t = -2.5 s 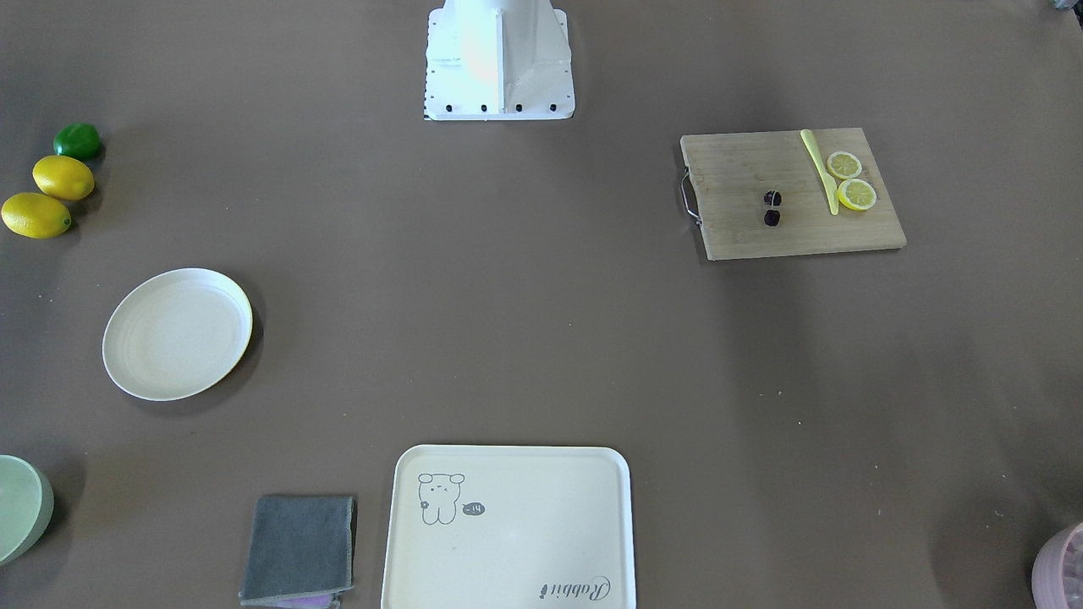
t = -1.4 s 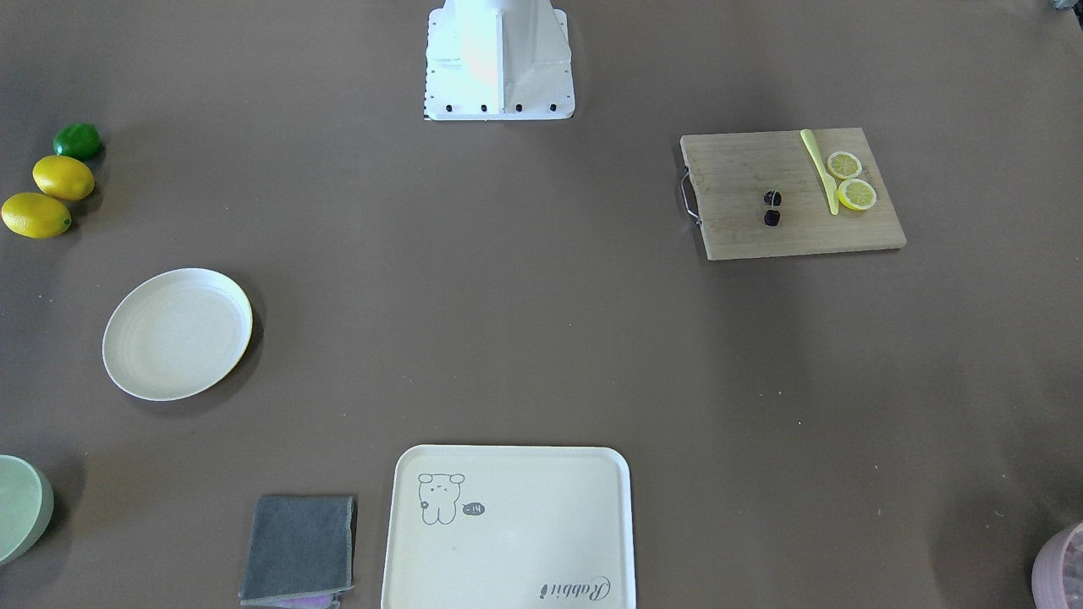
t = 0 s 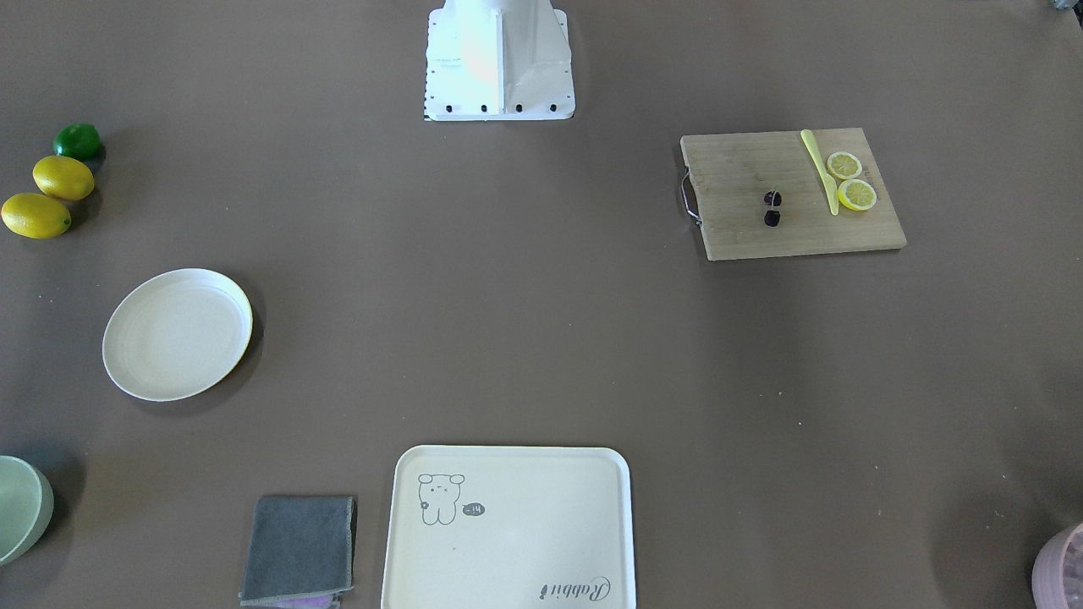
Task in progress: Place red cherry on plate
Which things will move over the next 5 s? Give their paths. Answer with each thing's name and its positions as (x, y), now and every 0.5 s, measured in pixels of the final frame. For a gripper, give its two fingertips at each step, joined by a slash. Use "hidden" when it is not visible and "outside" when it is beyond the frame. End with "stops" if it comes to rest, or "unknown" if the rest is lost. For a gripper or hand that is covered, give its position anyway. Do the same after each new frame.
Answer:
round white plate: (178, 333) (180, 333) (181, 333) (200, 332) (261, 326) (322, 321) (442, 293) (517, 276) (523, 277) (528, 277) (531, 277)
robot's left gripper: outside outside/(1070, 218) outside/(1068, 218) outside/(1067, 217) outside/(1067, 216) outside/(1067, 217) outside/(1064, 217) outside/(1064, 218) outside/(1061, 217) (1044, 228)/(983, 208) (899, 213)/(843, 196)
robot's right gripper: outside (79, 300)/(21, 305) (145, 332)/(100, 335) (147, 334)/(131, 335) (147, 332)/(145, 332) (236, 317)/(234, 317) (396, 296)/(393, 296) (468, 258)/(466, 258) (482, 261)/(461, 261) (442, 282)/(383, 282) (221, 294)/(147, 298)

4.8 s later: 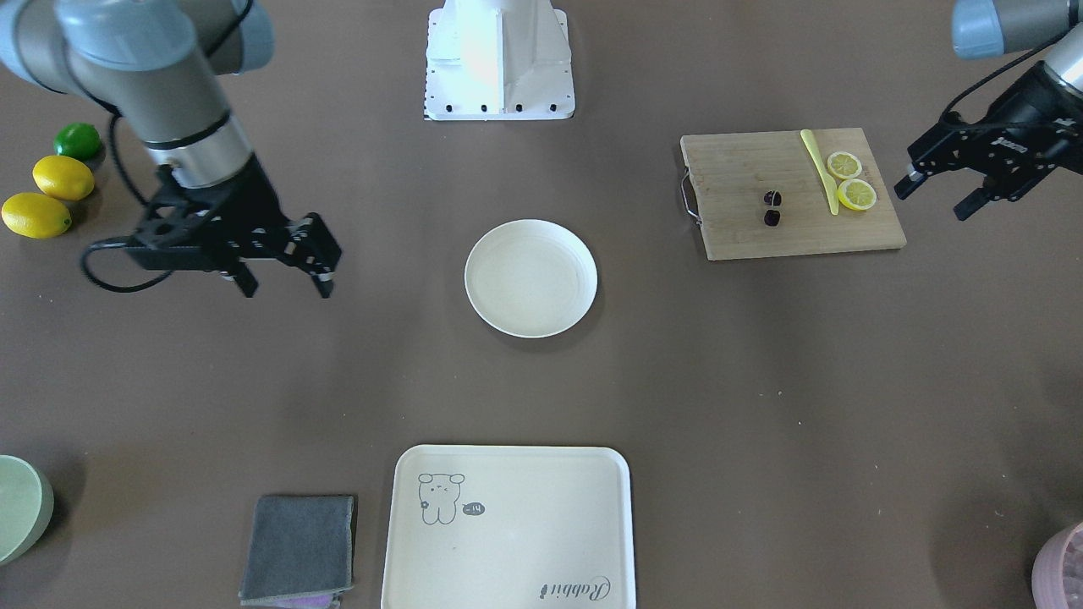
pair of dark red cherries: (772, 208) (772, 208) (772, 208) (772, 208) (772, 208) (766, 210) (699, 230) (633, 249) (568, 268) (520, 272) (494, 274)
robot's left gripper: (959, 216)/(902, 197) (844, 213)/(792, 198) (810, 203)/(769, 192) (788, 197)/(764, 190) (791, 193)/(773, 188) (780, 189)/(773, 187) (766, 185)/(765, 184) (672, 210)/(671, 210) (573, 247)/(572, 247) (530, 252)/(515, 248) (563, 243)/(509, 229)
robot's right gripper: (340, 296)/(272, 296) (81, 278)/(0, 289) outside outside outside outside outside outside outside outside outside

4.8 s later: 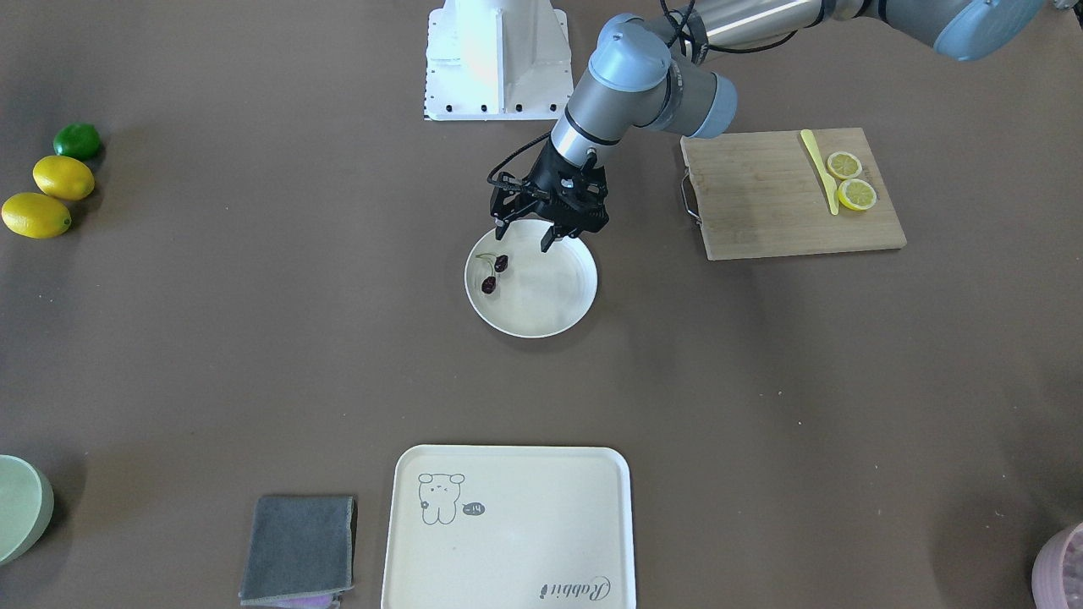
robot's left gripper: (541, 250)/(504, 240) (611, 234)/(550, 220) (833, 251)/(756, 240) outside/(1024, 231) outside outside outside outside stops

